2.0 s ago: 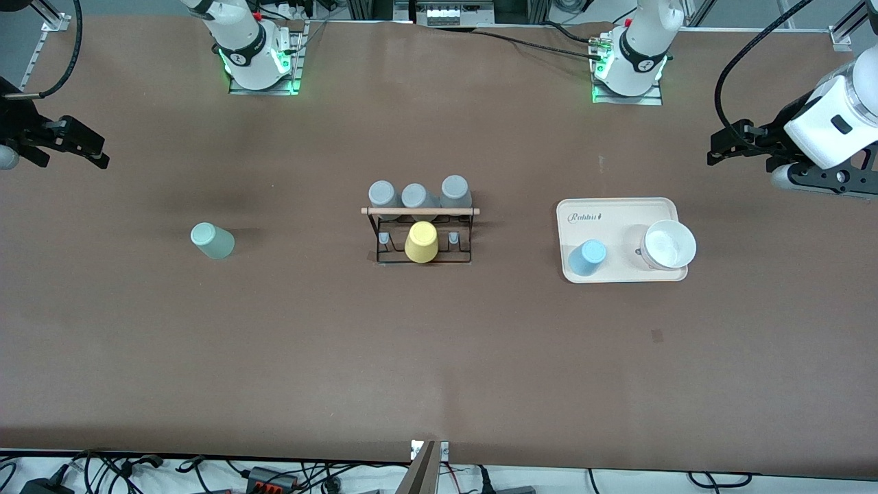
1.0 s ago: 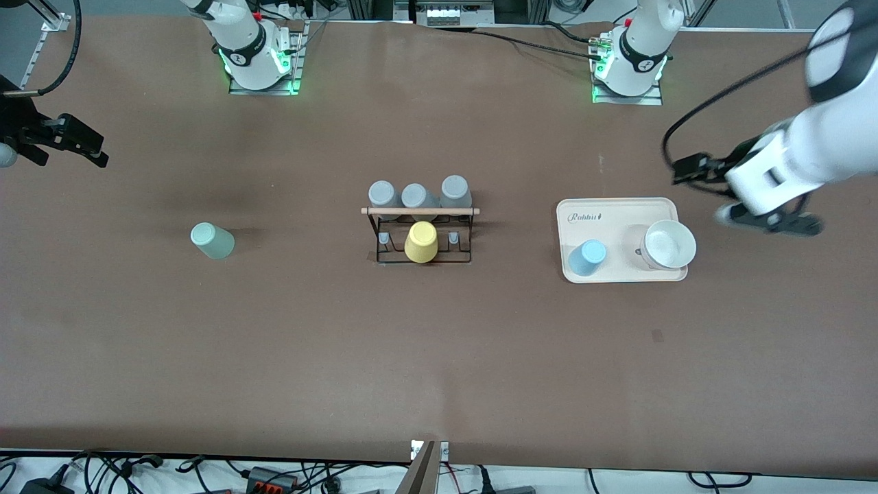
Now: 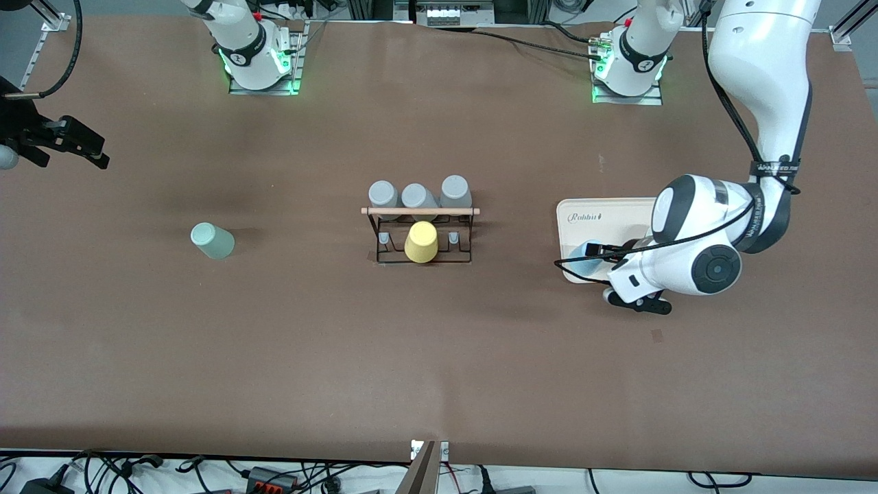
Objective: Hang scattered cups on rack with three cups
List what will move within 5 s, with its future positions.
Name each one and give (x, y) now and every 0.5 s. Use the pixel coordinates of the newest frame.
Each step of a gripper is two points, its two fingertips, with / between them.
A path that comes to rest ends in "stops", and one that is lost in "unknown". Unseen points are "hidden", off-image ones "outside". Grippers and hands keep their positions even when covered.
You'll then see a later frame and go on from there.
light blue cup: (587, 258) (587, 258) (587, 258) (587, 258) (565, 264) (528, 260) (467, 243) (459, 237) (455, 244) stops
robot's left gripper: (592, 251)/(629, 258) (579, 248)/(615, 256) (578, 250)/(608, 257) (581, 252)/(604, 257) (565, 256)/(590, 263) (525, 246)/(551, 252) (460, 230)/(487, 231) (452, 225)/(479, 225) (445, 232)/(471, 232) (461, 238)/(502, 237) (564, 223)/(609, 216)
robot's right gripper: (49, 162)/(104, 164) (49, 163)/(104, 165) (53, 166)/(107, 168) (55, 168)/(109, 170) (55, 168)/(109, 170) (55, 168)/(109, 170) (54, 168)/(108, 170) (52, 170)/(106, 172) (52, 169)/(106, 172) (52, 169)/(106, 172) (65, 172)/(109, 175)

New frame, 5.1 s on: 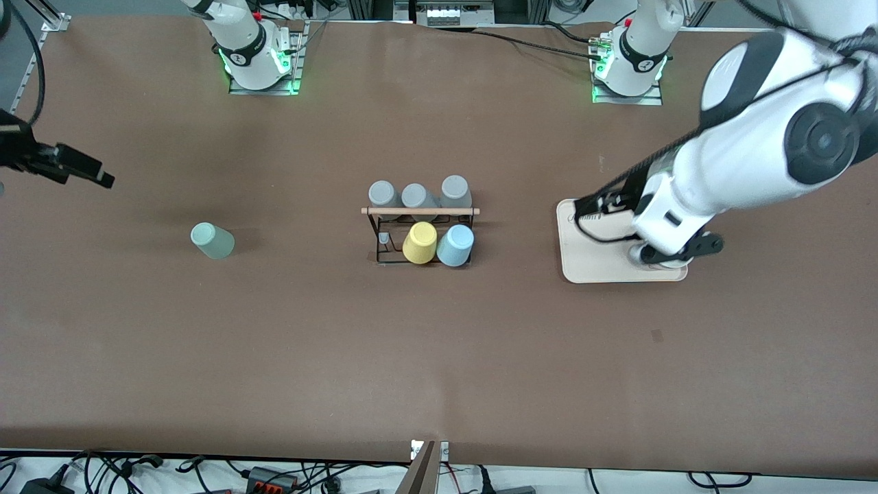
mint green cup: (213, 240) (213, 240) (213, 240) (213, 240) (213, 240) (213, 241) (213, 242) (214, 244) (229, 255) (292, 250) (351, 240)
robot's left gripper: (581, 208)/(628, 200) (624, 187)/(674, 181) (615, 168)/(665, 165) (630, 170)/(680, 166) (651, 173)/(700, 167) (657, 166)/(707, 159) (666, 153)/(718, 151) (687, 161)/(738, 157) (687, 167)/(738, 163) (676, 162)/(727, 160) (675, 162)/(726, 159)
robot's right gripper: (69, 180)/(111, 185) (116, 199)/(156, 203) (130, 212)/(172, 214) (160, 231)/(199, 232) (167, 235)/(205, 236) (176, 239)/(213, 240) (186, 238)/(223, 238) (196, 240)/(221, 239) (199, 251)/(227, 248) (279, 243)/(309, 239) (332, 232)/(363, 232)

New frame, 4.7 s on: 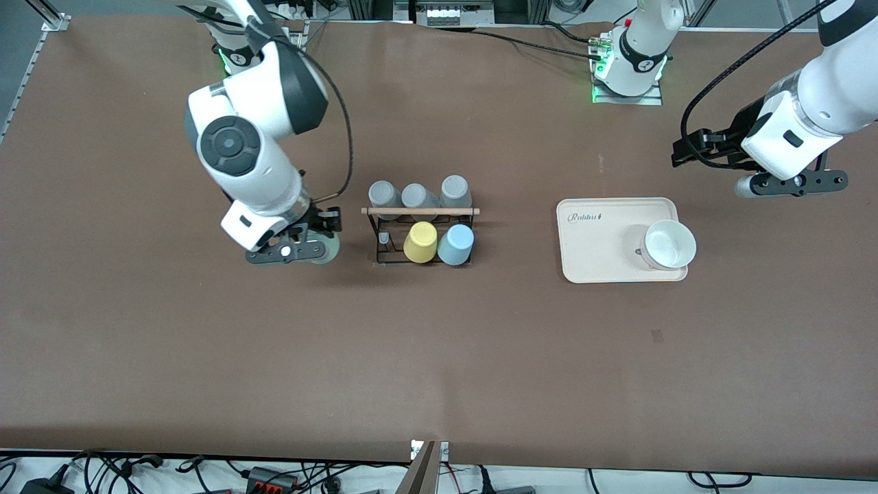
mint green cup: (320, 244) (366, 239) (383, 240) stops
robot's left gripper: (675, 162)/(726, 159) (675, 162)/(726, 159) (680, 161)/(733, 163) (683, 171)/(738, 177) (680, 174)/(736, 181) stops
robot's right gripper: (297, 237)/(328, 234) (347, 229)/(377, 230) (361, 228)/(391, 229) (366, 230)/(394, 232) (369, 235)/(397, 236) (369, 237)/(399, 239) (363, 242)/(405, 245) (271, 257)/(317, 266) (139, 256)/(192, 263) (38, 241)/(97, 244) (10, 233)/(70, 233)

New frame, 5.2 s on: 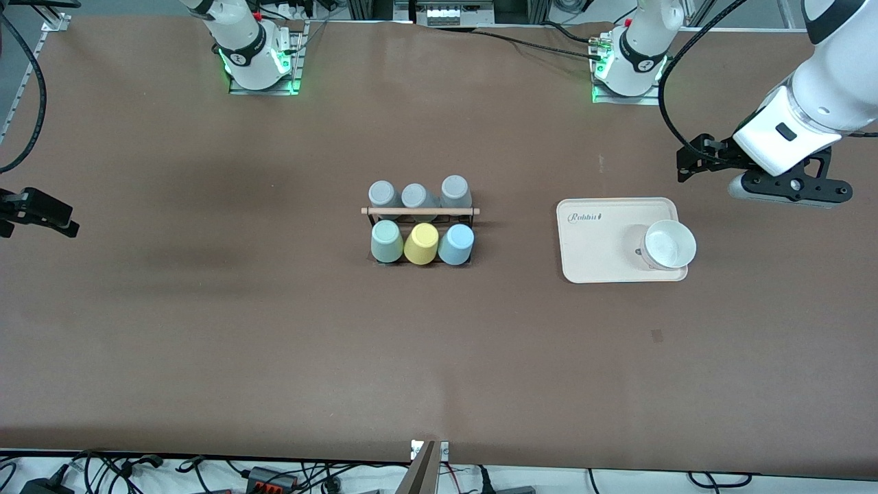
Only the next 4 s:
robot's right gripper: (13, 231)/(74, 231) (26, 194)/(84, 195) (39, 183)/(95, 183) (43, 187)/(98, 186) (42, 190)/(97, 190) (42, 191)/(97, 192) (45, 191)/(100, 192) stops

